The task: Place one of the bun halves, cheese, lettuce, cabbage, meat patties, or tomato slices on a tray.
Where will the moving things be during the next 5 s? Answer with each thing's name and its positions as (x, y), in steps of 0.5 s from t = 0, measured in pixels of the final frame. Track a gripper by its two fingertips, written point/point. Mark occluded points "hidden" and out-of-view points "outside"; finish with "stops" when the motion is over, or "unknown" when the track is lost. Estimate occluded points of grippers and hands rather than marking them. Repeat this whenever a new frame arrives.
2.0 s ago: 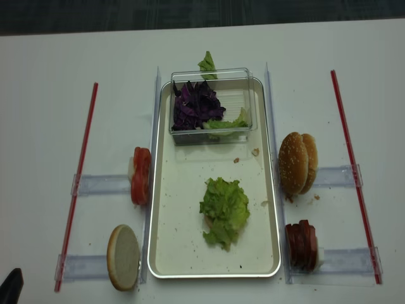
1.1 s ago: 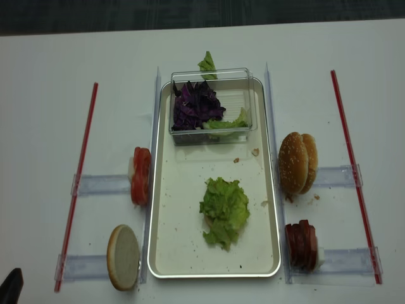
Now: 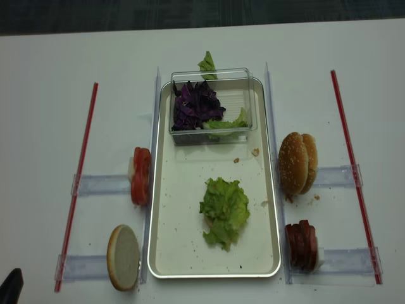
black robot gripper: (0, 269)/(18, 269) (0, 269)/(18, 269) (0, 269)/(20, 269) (1, 270)/(36, 270) (8, 279)/(46, 280) (9, 288)/(46, 289) (13, 287)/(49, 289) (24, 250)/(59, 251) (36, 191)/(70, 191) (48, 166)/(80, 166) (61, 165)/(93, 165)

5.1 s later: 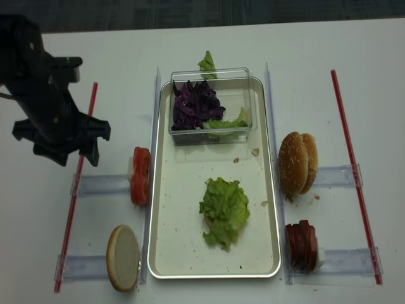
black robot gripper: (65, 165)/(96, 165) (97, 174)/(128, 174) (116, 176)/(147, 176) (126, 174)/(157, 173) (131, 175)/(162, 175) (134, 179)/(163, 179) (136, 179)/(163, 179) (137, 179)/(152, 179) (136, 179)/(146, 179) (136, 179)/(145, 179) (134, 173)/(141, 173)

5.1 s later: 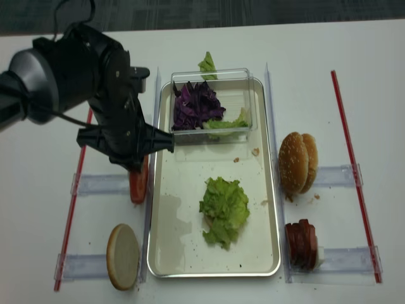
red tomato slice: (137, 173) (133, 166) (131, 167) (135, 172) (129, 184) (146, 179) (179, 169) (200, 163) (217, 157) (227, 168) (231, 184)
black robot gripper: (133, 172)/(140, 172) (128, 167)/(136, 167) (126, 168)/(134, 168) (129, 173)/(138, 173) (123, 187)/(132, 187) (139, 181)/(148, 181) (173, 173)/(180, 169) (195, 166)/(202, 161) (212, 160)/(219, 154) (221, 169)/(228, 164) (226, 184)/(232, 179)

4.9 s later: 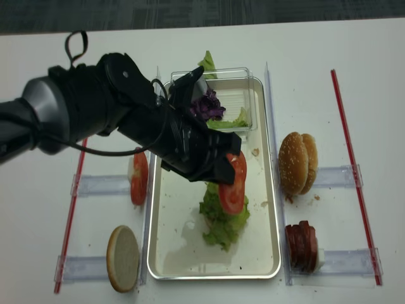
red tomato slice: (232, 182) (225, 192) (224, 196) (228, 208) (230, 215) (230, 219) stops
black robot gripper: (227, 182)/(234, 177) (220, 192)/(226, 188) (218, 197)/(225, 193) (221, 206)/(228, 202) (218, 207)/(231, 199) (213, 207)/(235, 196) (210, 199)/(236, 186) (211, 185)/(238, 170) (215, 171)/(242, 154) (221, 156)/(248, 137) (223, 129)/(254, 110)

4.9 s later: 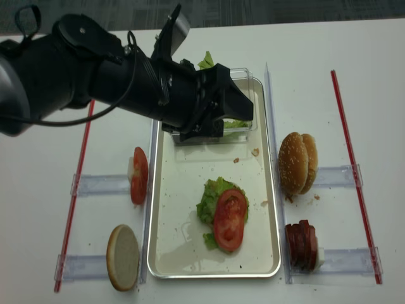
black robot gripper: (223, 132)/(253, 113) (217, 125)/(249, 107) (190, 148)/(223, 141) (150, 165)/(185, 173) (126, 167)/(161, 182) (114, 163)/(146, 181) (93, 153)/(128, 165) (54, 142)/(93, 147) (33, 150)/(73, 153) (22, 178)/(63, 180) (7, 212)/(52, 214)

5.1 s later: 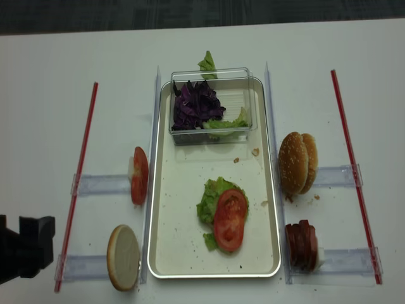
black robot gripper: (5, 218)/(51, 219) (3, 245)/(42, 246) (0, 272)/(34, 273) (0, 274)/(34, 274) (0, 271)/(30, 272) stops

